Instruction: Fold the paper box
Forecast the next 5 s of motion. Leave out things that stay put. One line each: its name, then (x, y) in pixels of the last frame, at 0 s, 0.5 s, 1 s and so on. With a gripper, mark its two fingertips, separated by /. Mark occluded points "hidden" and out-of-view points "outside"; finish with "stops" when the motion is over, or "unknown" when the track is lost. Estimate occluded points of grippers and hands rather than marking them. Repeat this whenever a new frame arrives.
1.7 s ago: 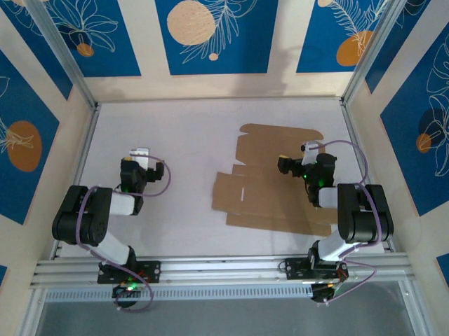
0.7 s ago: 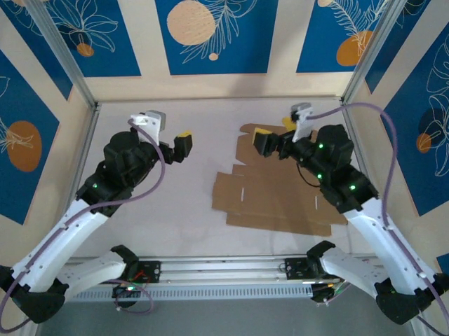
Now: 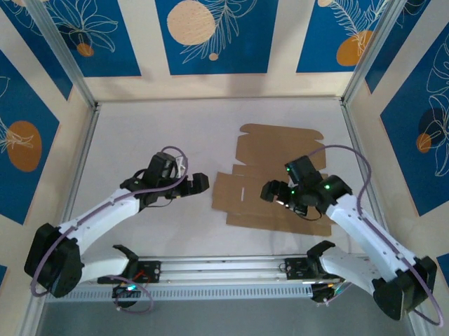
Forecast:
brown cardboard box blank: (278, 181) (280, 182) (282, 182) (284, 182) (274, 169) (263, 157) (249, 155) (238, 158) (232, 162) (227, 166) (226, 167)
robot's left gripper: (188, 189)/(208, 184) (207, 189)/(221, 184) (219, 184)/(225, 181) (225, 183)/(225, 183) (206, 157)/(206, 157) (195, 148)/(201, 146) (170, 145)/(183, 136) (172, 171)/(184, 161) (177, 169)/(187, 158) (168, 157)/(179, 146) (162, 139)/(172, 130)
robot's right gripper: (265, 196)/(288, 205) (276, 190)/(282, 193) (271, 189)/(277, 193) (259, 177)/(268, 182) (258, 173)/(272, 178) (285, 177)/(289, 179) (247, 192)/(251, 193) (213, 153)/(221, 156) (264, 165)/(272, 168) (246, 182)/(253, 185) (241, 184)/(248, 187)

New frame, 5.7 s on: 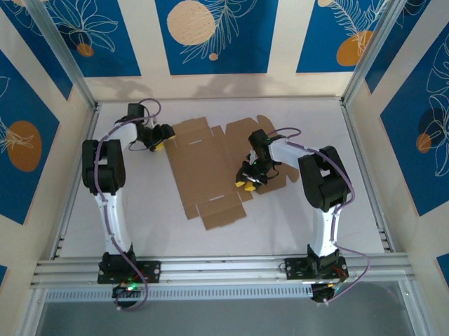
brown cardboard box blank: (224, 169) (232, 168) (234, 168) (232, 168) (228, 168) (225, 169) (224, 169) (224, 169) (224, 168) (225, 168) (228, 167)
robot's left gripper: (166, 145)/(176, 136) (185, 140)/(190, 132) (186, 136)/(189, 129) (185, 153)/(192, 145) (205, 163)/(214, 157) (206, 148)/(216, 143) (165, 148)/(176, 137) (158, 187)/(168, 173) (161, 189)/(170, 176) (163, 189)/(170, 177) (172, 177)/(174, 174)
robot's right gripper: (238, 185)/(245, 188) (235, 186)/(242, 190) (235, 177)/(242, 180) (257, 180)/(263, 182) (256, 185)/(261, 186) (225, 196)/(229, 197) (221, 156)/(224, 157) (224, 165)/(228, 166) stops

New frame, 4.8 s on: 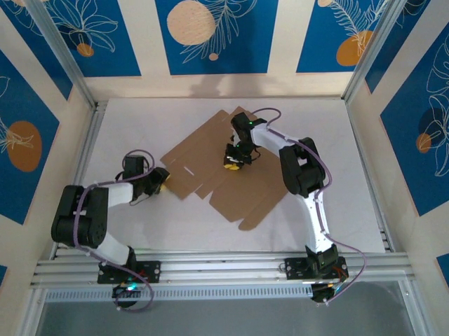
brown cardboard box blank: (225, 167) (231, 166) (237, 165) (238, 162) (236, 158) (234, 154) (235, 159) (243, 156) (239, 150) stops
robot's left gripper: (168, 183)/(171, 176) (181, 173)/(181, 172) (181, 164)/(181, 164) (174, 139)/(174, 139) (175, 140)/(175, 140) (177, 143)/(177, 143) (177, 146)/(178, 146) (167, 140)/(178, 147) (168, 113)/(183, 119) (195, 118)/(207, 120) (210, 119)/(221, 122)
robot's right gripper: (226, 168)/(229, 169) (227, 168)/(230, 169) (226, 160)/(234, 163) (225, 99)/(238, 104) (244, 83)/(256, 98) (245, 90)/(254, 108) (240, 106)/(242, 109) (238, 115)/(238, 116) (236, 111)/(236, 113) (231, 111)/(232, 114) (225, 110)/(227, 113)

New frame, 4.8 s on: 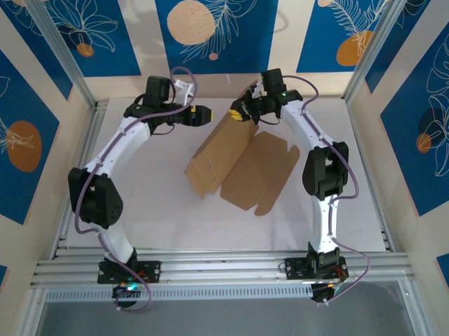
brown cardboard box blank: (243, 152) (240, 151) (242, 153) (238, 156) (238, 155) (238, 155) (239, 156) (243, 159) (247, 162) stops
robot's left gripper: (203, 115)/(214, 117) (215, 129)/(226, 136) (210, 127)/(215, 132) (210, 128)/(210, 128) (210, 128)/(210, 128) (212, 128)/(212, 128) (215, 133)/(215, 133) (225, 138)/(225, 138) (228, 141)/(228, 141) (229, 142)/(229, 142) (232, 145)/(232, 145)
robot's right gripper: (228, 112)/(230, 114) (221, 111)/(223, 114) (220, 112)/(222, 115) (235, 114)/(244, 126) (237, 146)/(237, 146) (228, 142)/(229, 143) (228, 149)/(229, 149) (233, 153)/(233, 153) (263, 140)/(264, 142) (264, 108)/(269, 119) (255, 118)/(255, 120)

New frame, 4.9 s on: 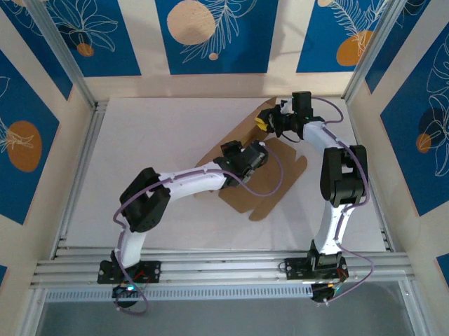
brown cardboard box blank: (249, 163) (248, 163) (237, 161) (222, 161) (215, 163) (212, 163) (208, 160) (211, 156) (214, 155) (201, 171) (191, 187)
robot's left gripper: (232, 145)/(232, 145) (231, 145)/(237, 158) (209, 133)/(224, 138) (196, 144)/(209, 137) (208, 136)/(211, 129) (203, 133)/(203, 132) (197, 130)/(197, 130) (201, 120)/(201, 120) (206, 119)/(206, 118) (205, 121)/(206, 118) (201, 136)/(201, 132)
robot's right gripper: (255, 119)/(256, 122) (254, 119)/(254, 120) (250, 118)/(250, 119) (239, 121)/(239, 122) (237, 122)/(236, 123) (237, 122)/(236, 125) (238, 125)/(239, 139) (240, 121)/(250, 130) (234, 110)/(245, 113) (231, 125)/(241, 124) (235, 144)/(246, 141)

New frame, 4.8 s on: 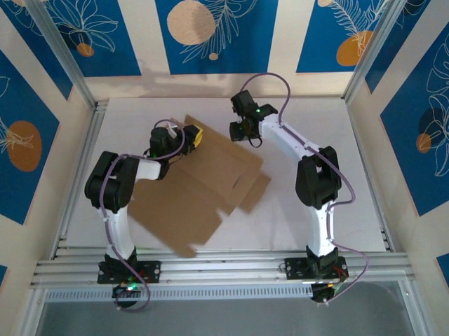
brown cardboard box blank: (192, 184) (189, 190) (187, 195) (184, 197) (184, 182) (188, 163) (187, 156) (182, 156) (179, 157) (179, 155) (181, 151)
robot's left gripper: (201, 133)/(202, 129) (197, 140)/(199, 136) (196, 152)/(198, 149) (195, 156)/(197, 153) (186, 146)/(190, 140) (194, 120)/(198, 109) (200, 119)/(205, 107) (198, 120)/(203, 109) (194, 112)/(199, 100) (193, 109)/(198, 103) (195, 110)/(195, 110)
robot's right gripper: (235, 135)/(246, 133) (232, 132)/(245, 132) (224, 144)/(234, 147) (215, 156)/(218, 157) (224, 133)/(225, 133) (219, 127)/(219, 126) (211, 111)/(212, 110) (210, 114)/(210, 114) (205, 113)/(205, 112) (199, 112)/(199, 112) (195, 110)/(195, 110)

